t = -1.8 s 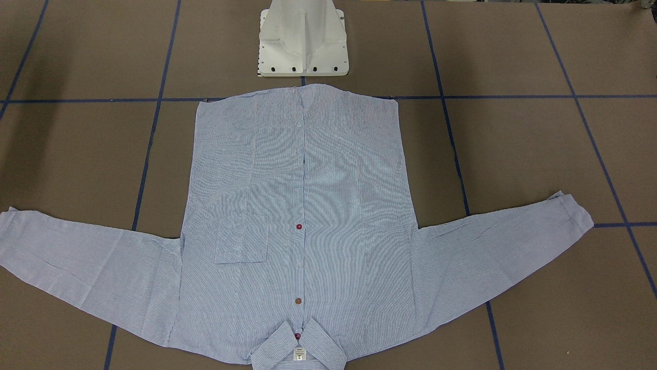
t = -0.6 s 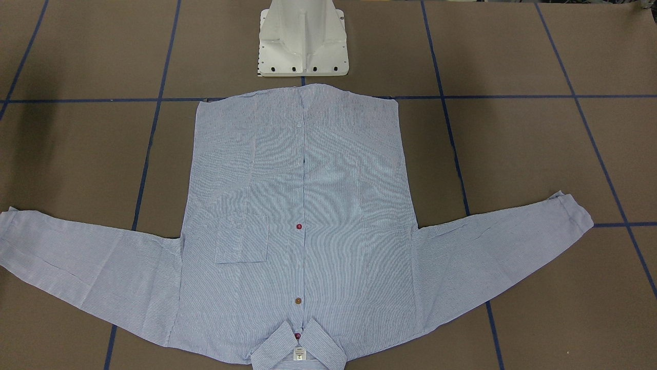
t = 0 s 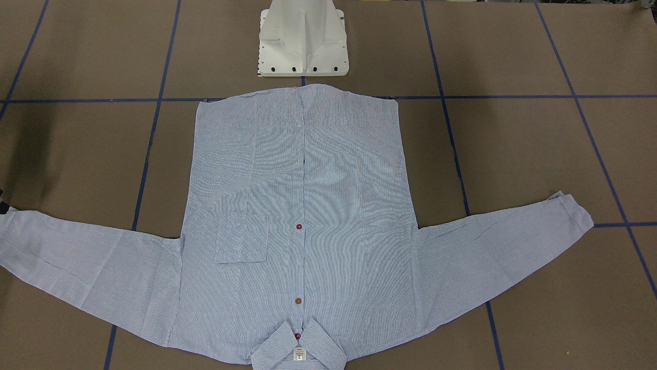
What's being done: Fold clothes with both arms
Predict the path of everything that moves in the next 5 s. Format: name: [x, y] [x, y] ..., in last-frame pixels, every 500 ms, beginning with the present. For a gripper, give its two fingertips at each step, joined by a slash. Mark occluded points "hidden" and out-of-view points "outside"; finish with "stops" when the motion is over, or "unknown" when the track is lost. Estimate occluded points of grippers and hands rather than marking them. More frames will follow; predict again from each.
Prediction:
light blue striped shirt: [296, 234] [296, 234] [296, 234] [295, 234] [294, 234] [299, 234] [305, 234] [312, 234] [319, 233] [325, 232] [325, 232]
robot's right gripper: [6, 210]/outside [18, 214]/outside [23, 215]/outside [24, 214]/outside [19, 215]/[9, 215] [25, 219]/[24, 219] [89, 242]/[88, 242] [209, 241]/[208, 241] [300, 235]/[299, 235] [330, 228]/[329, 228] [355, 232]/[343, 232]

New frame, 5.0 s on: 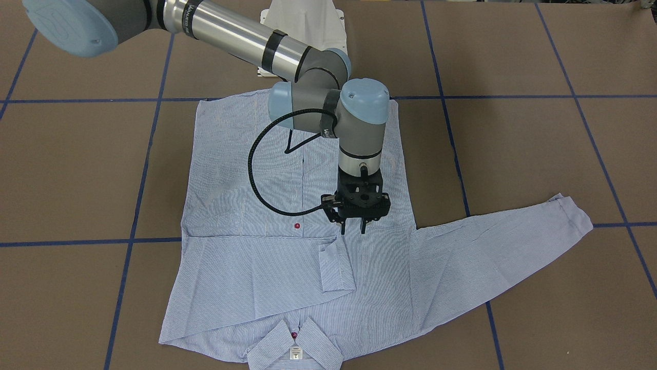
robot's left gripper: outside outside outside outside [656, 185]/[617, 176] [624, 191]/[592, 186] [587, 197]/[558, 194] [575, 201]/[552, 199] [573, 204]/[553, 203] [562, 205]/[559, 205] [548, 197]/[548, 197]
robot's right gripper: [359, 232]/[343, 232] [367, 237]/[327, 239] [308, 261]/[263, 267] [190, 243]/[139, 253] [63, 206]/[8, 222] [26, 193]/outside stops

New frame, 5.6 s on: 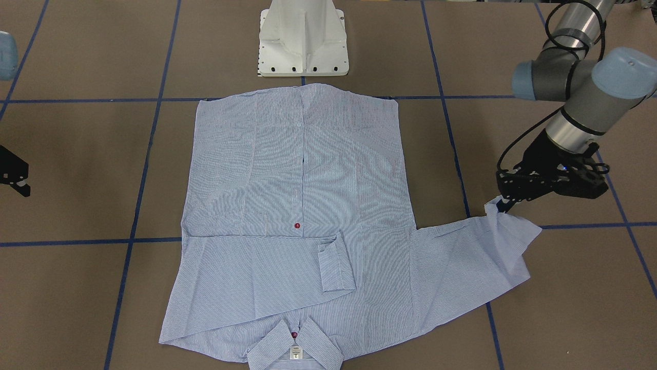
light blue striped shirt: [319, 232] [306, 230] [302, 229] [299, 228] stops
robot's left gripper: [501, 209]/[501, 209] [391, 209]/[390, 209] [309, 216]/[308, 216] [271, 203]/[271, 203] [245, 191]/[228, 192] [251, 184]/[209, 184] [294, 173]/[254, 169] [366, 152]/[328, 144] [417, 131]/[379, 120] [449, 116]/[412, 105] [465, 107]/[430, 96]
robot's right gripper: [27, 194]/outside [27, 194]/outside [27, 194]/outside [27, 194]/outside [27, 194]/outside [30, 194]/outside [78, 176]/[29, 183] [137, 140]/[93, 143] [175, 115]/[137, 116] [187, 97]/[150, 97] [194, 92]/[158, 92]

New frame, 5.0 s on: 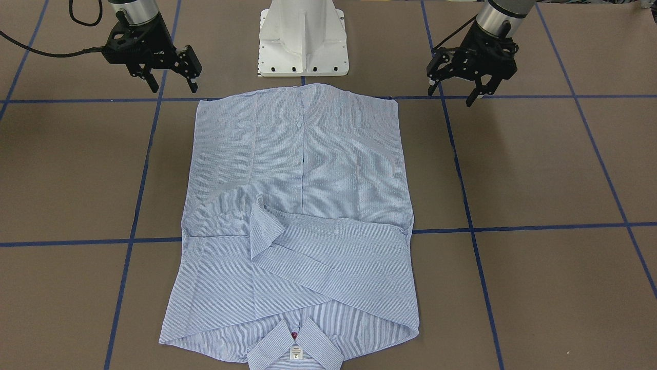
robot's left gripper: [465, 106]/[430, 95] [458, 102]/[427, 93] [434, 109]/[403, 102] [420, 106]/[390, 101] [412, 104]/[381, 101] [409, 103]/[378, 102] [407, 103]/[376, 103] [404, 104]/[374, 104] [399, 106]/[377, 106] stops
robot's right gripper: [194, 92]/[158, 92] [196, 90]/[161, 90] [196, 90]/[160, 90] [185, 88]/[150, 89] stops

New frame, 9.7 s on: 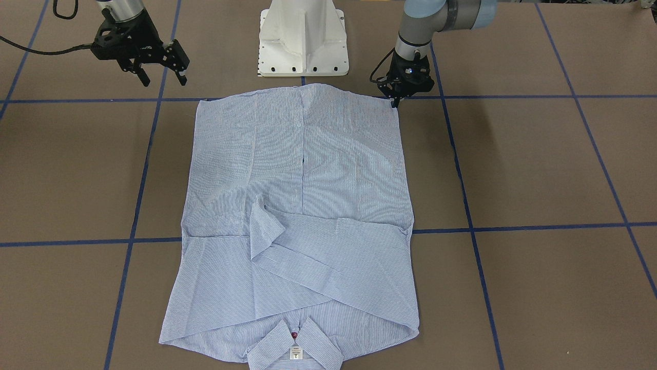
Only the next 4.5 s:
robot's right gripper: [184, 84]/[150, 85] [198, 79]/[167, 79] [202, 91]/[180, 90] [204, 100]/[188, 100] [206, 104]/[192, 104] [207, 105]/[193, 105] [206, 106]/[195, 106] [210, 106]/[200, 107] [210, 107]/[202, 107] [207, 104]/[206, 104]

